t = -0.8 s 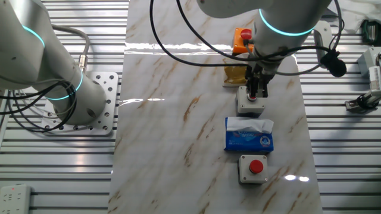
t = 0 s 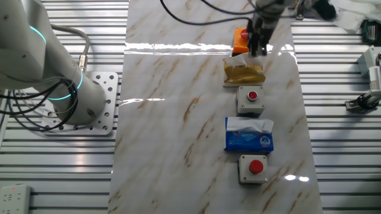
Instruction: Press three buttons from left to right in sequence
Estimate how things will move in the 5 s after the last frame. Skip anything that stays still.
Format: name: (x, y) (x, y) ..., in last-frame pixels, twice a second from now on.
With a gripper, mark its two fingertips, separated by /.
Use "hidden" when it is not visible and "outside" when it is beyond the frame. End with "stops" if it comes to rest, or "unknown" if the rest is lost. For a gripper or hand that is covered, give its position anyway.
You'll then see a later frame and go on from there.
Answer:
gripper: (249, 53)/(249, 53) (242, 43)/(242, 43) (239, 40)/(239, 40) (239, 40)/(239, 40) (239, 40)/(239, 40) (239, 40)/(239, 40) (239, 40)/(239, 40) (243, 35)/(243, 35) (242, 31)/(242, 31) (245, 33)/(245, 33) (245, 33)/(245, 33)

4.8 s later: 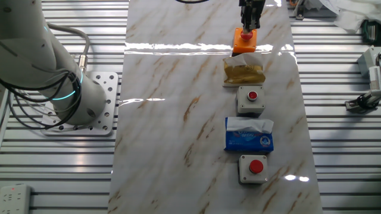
gripper: (245, 33)/(245, 33) (246, 33)/(246, 33) (246, 33)/(246, 33) (246, 34)/(246, 34) (247, 36)/(247, 36) (248, 33)/(248, 33) (245, 22)/(245, 22) (245, 19)/(245, 19) (246, 21)/(246, 21) (242, 35)/(242, 35) (228, 59)/(228, 59)

